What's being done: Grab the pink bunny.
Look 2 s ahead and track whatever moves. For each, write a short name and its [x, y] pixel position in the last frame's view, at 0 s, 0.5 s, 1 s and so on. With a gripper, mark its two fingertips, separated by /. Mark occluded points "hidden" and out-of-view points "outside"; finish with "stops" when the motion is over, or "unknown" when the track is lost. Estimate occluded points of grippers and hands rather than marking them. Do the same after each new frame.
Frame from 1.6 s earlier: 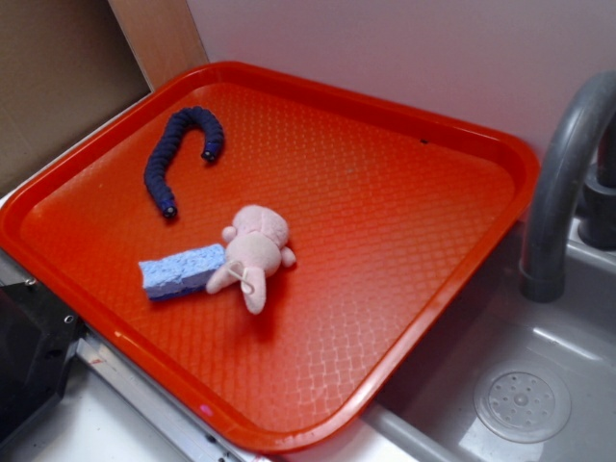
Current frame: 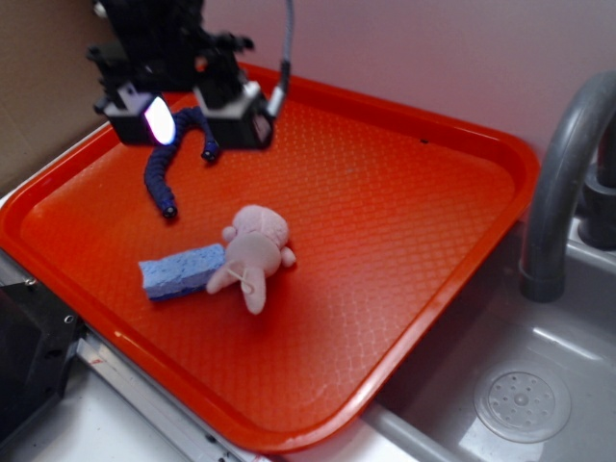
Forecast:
pink plush bunny: [253, 254] [253, 254] [249, 257] [233, 257] [212, 244]
light blue sponge: [183, 271] [183, 271] [181, 272] [175, 273] [166, 274]
robot's right gripper: [174, 132]/[250, 131] [219, 187]/[292, 200] [235, 221]/[303, 241] [243, 237]/[291, 253] [213, 153]/[253, 173]

